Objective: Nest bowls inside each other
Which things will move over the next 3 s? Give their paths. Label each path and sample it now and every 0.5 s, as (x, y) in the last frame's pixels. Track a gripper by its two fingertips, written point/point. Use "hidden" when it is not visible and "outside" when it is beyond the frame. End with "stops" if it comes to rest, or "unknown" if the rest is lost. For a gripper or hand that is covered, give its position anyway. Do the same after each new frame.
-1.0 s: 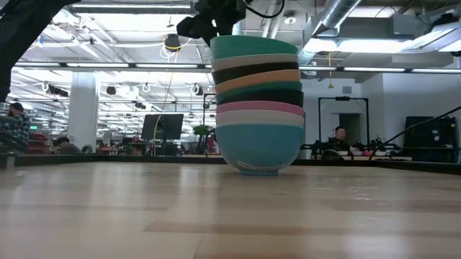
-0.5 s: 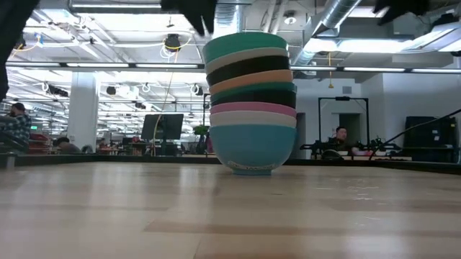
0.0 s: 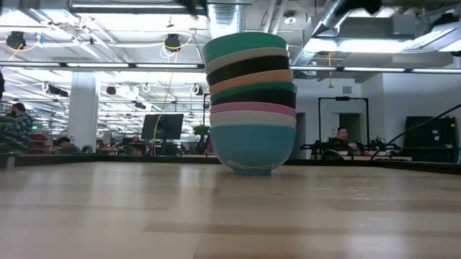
robot's left gripper: (198, 20)/(206, 18) outside (155, 17)/(157, 6) (143, 38)/(146, 29) (135, 76)/(139, 72) (115, 92)/(118, 94) (115, 104)/(117, 104)
robot's right gripper: (334, 6)/(337, 20) outside outside/(416, 6) outside/(362, 18) (345, 102)/(348, 113) (344, 115)/(347, 123) (342, 108)/(344, 115)

